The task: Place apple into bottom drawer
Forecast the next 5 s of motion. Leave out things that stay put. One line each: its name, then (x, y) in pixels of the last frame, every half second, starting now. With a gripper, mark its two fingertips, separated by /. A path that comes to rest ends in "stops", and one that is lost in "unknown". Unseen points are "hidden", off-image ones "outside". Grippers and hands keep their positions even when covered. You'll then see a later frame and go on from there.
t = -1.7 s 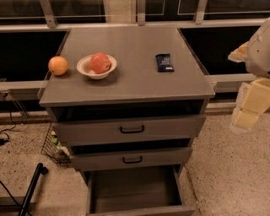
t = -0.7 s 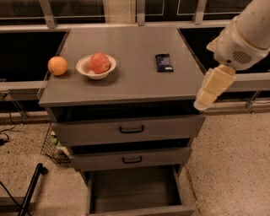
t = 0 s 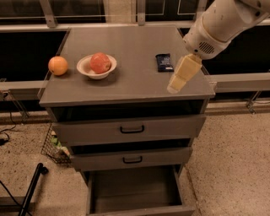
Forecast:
robot gripper: (172, 91)/(185, 40) (152, 80)/(165, 33) (132, 70)/(145, 27) (125, 64)/(138, 26) (117, 58)/(130, 25) (110, 54)/(123, 25) (103, 54)/(115, 27) (99, 57)/(112, 28) (97, 54)/(111, 25) (96, 60)/(109, 31) (94, 64)/(107, 36)

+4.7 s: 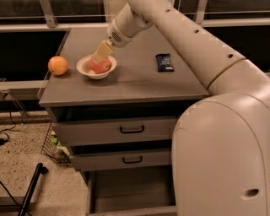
red apple: (100, 63) (100, 63) (100, 63) (100, 63) (99, 63) (98, 63) (98, 61) (96, 54) (97, 42) (103, 37) (105, 39)
robot gripper: (95, 62)/(108, 33) (94, 65)/(107, 37) (93, 68)/(105, 41) (93, 70)/(103, 46) (92, 71)/(98, 52) (92, 71)/(95, 57) (92, 70)/(95, 54) (90, 64)/(93, 47) (91, 52)/(94, 35) (97, 48)/(100, 30) (100, 50)/(102, 32)

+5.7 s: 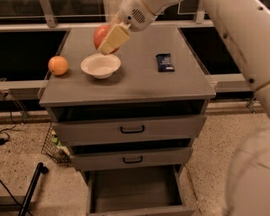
red apple: (107, 39) (117, 55) (126, 80) (126, 86) (129, 114) (132, 139) (134, 148) (132, 158) (130, 168) (125, 175) (124, 174)
robot gripper: (103, 53)/(104, 32) (112, 70)/(113, 48) (121, 96)/(122, 72) (121, 102)/(122, 78) (123, 131)/(124, 104) (125, 157)/(127, 127) (128, 166)/(130, 135) (127, 175)/(129, 144) (124, 185)/(127, 154) (119, 192)/(123, 160) (117, 190)/(121, 160)

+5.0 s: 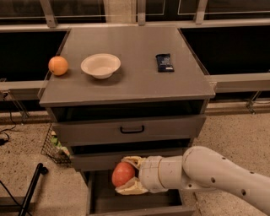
red apple: (124, 174) (120, 179) (118, 186) (120, 192) (123, 196) (125, 199) (128, 202) (129, 203) (130, 203) (132, 200) (134, 197)
robot gripper: (117, 190)/(121, 160) (114, 194)/(118, 165) (111, 199)/(116, 173) (114, 205)/(119, 180) (116, 208)/(122, 184) (119, 211)/(125, 188) (122, 213)/(127, 191) (123, 214)/(128, 192) (124, 214)/(129, 192) (127, 210)/(131, 189) (129, 207)/(133, 187)

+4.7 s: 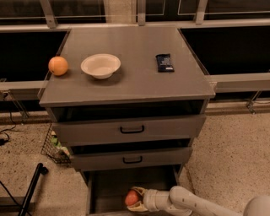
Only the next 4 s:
red apple: (133, 198) (135, 196) (133, 194) (129, 193) (125, 192) (124, 190) (124, 189) (123, 191) (122, 194)
robot gripper: (128, 208)/(132, 188) (129, 206)/(133, 186) (128, 204)/(131, 185) (125, 202)/(128, 184) (121, 200)/(124, 182) (121, 199)/(123, 181) (120, 198)/(123, 181) (121, 201)/(124, 179) (124, 208)/(127, 173)

